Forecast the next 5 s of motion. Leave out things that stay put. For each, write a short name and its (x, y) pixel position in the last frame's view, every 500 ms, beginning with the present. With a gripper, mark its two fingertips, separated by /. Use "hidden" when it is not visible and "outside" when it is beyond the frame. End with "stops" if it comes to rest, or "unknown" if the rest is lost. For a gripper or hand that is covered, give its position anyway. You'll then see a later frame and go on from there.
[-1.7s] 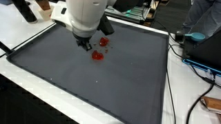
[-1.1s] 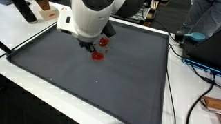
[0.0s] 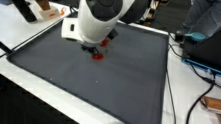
thin wooden stick: hidden hidden hidden hidden (83, 47) (85, 42) (88, 40) (89, 39) (90, 40) (93, 45) (97, 49)
gripper: (84, 47)/(86, 49) (84, 47)/(85, 49) (82, 46)/(83, 48) (80, 45)/(82, 47) (79, 42)/(81, 43) (81, 36)/(84, 37) (84, 33)/(86, 33) (84, 33)/(87, 33) (84, 33)/(87, 33) (89, 39)/(92, 39) (93, 43)/(95, 43)

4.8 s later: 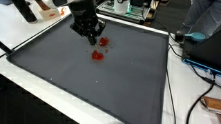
thin wooden stick: (97, 48) (97, 50) (96, 52) (93, 52) (93, 52) (94, 52) (95, 53) (95, 53) (94, 52) (91, 47) (89, 42)
gripper: (92, 42)/(95, 42) (93, 45)/(96, 45) (92, 47)/(95, 47) (89, 47)/(92, 47) (90, 47)/(92, 47) (91, 47)/(93, 48) (91, 49)/(93, 49) (91, 49)/(93, 49) (90, 48)/(92, 48) (87, 45)/(89, 45) (84, 35)/(87, 35)

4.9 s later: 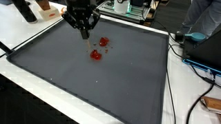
thin wooden stick: (88, 43) (90, 33) (90, 30) (90, 30) (91, 31) (98, 40) (103, 49) (106, 53) (107, 53) (107, 54) (106, 55)
gripper: (84, 37)/(87, 37) (85, 24)/(88, 24) (85, 22)/(88, 22) (85, 22)/(88, 22) (87, 23)/(90, 23) (92, 32)/(95, 31) (97, 44)/(99, 43) (99, 48)/(102, 47) (101, 49)/(103, 48) (100, 50)/(102, 49) (100, 51)/(102, 51)

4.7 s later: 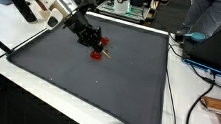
thin wooden stick: (106, 54) (106, 55) (104, 56) (101, 56) (99, 55) (95, 51) (88, 43) (84, 36) (83, 34) (82, 34) (81, 34)
gripper: (100, 50)/(102, 50) (100, 52)/(102, 51) (100, 53)/(102, 52) (98, 53)/(99, 52) (93, 51)/(95, 51) (90, 46)/(91, 46) (82, 37)/(85, 37) (78, 28)/(81, 28) (77, 25)/(80, 25) stops

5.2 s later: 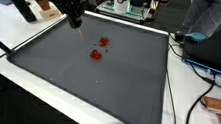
thin wooden stick: (81, 34) (79, 38) (78, 42) (77, 45) (77, 47) hidden hidden hidden hidden hidden hidden
gripper: (75, 26)/(78, 27) (74, 30)/(77, 31) (75, 35)/(77, 37) (75, 40)/(77, 42) (75, 42)/(76, 44) (73, 43)/(75, 45) (74, 45)/(75, 46) (74, 46)/(76, 48) (74, 47)/(76, 49) stops

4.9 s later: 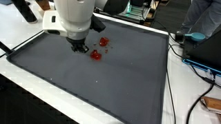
thin wooden stick: hidden hidden (78, 49) (79, 46) (81, 44) (84, 42) (85, 41) (88, 41) (93, 42) (94, 44) (95, 46)
gripper: (75, 48)/(77, 50) (75, 47)/(77, 48) (74, 44)/(76, 45) (75, 40)/(78, 41) (77, 36)/(80, 37) (79, 35)/(82, 35) (80, 34)/(82, 35) (82, 34)/(84, 35) (89, 37)/(91, 37) (89, 39)/(92, 40) (90, 41)/(92, 42)

